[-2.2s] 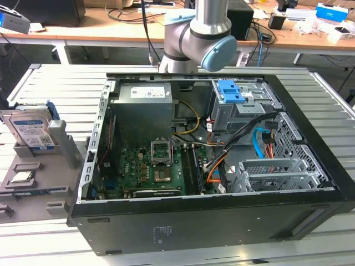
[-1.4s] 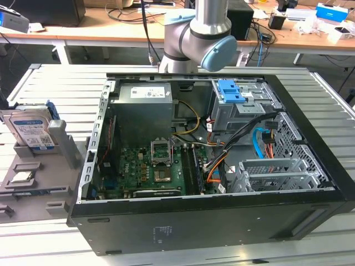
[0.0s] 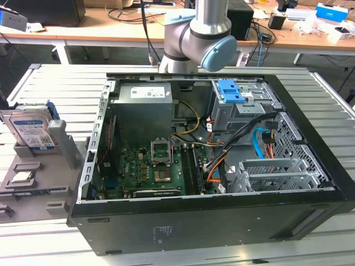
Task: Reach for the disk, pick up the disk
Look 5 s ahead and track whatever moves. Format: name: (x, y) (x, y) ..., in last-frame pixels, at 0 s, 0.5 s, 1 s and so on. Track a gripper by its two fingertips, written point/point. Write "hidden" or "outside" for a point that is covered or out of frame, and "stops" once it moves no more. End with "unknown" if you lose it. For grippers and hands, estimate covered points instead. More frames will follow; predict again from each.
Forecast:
black two-finger gripper: (4, 108)/(0, 120) (4, 108)/(0, 120) (4, 108)/(0, 120) (4, 108)/(0, 120) (4, 108)/(0, 120) (5, 108)/(0, 120) (5, 108)/(0, 120) (5, 107)/(0, 119) (6, 105)/(0, 118) (7, 103)/(0, 116) (9, 100)/(0, 115)

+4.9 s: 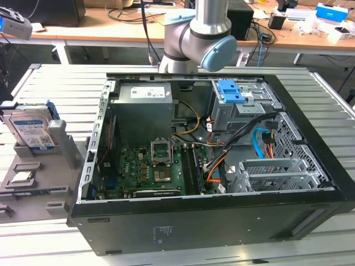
black two-finger gripper: (8, 100)/(0, 115) (9, 100)/(1, 114) (11, 99)/(2, 113) (12, 98)/(3, 112) (13, 97)/(4, 111) (14, 98)/(5, 112) (15, 98)/(5, 113) (15, 99)/(6, 114) (16, 101)/(6, 115) (16, 102)/(7, 116) (17, 104)/(8, 118)

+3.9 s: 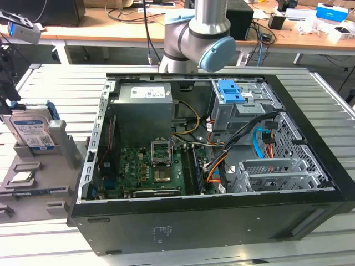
black two-finger gripper: (16, 100)/(6, 115) (16, 102)/(7, 116) (17, 104)/(8, 118) (18, 105)/(9, 119) (19, 107)/(10, 121) (20, 110)/(11, 124) (21, 112)/(13, 126) (21, 113)/(14, 127) (21, 114)/(14, 127) stops

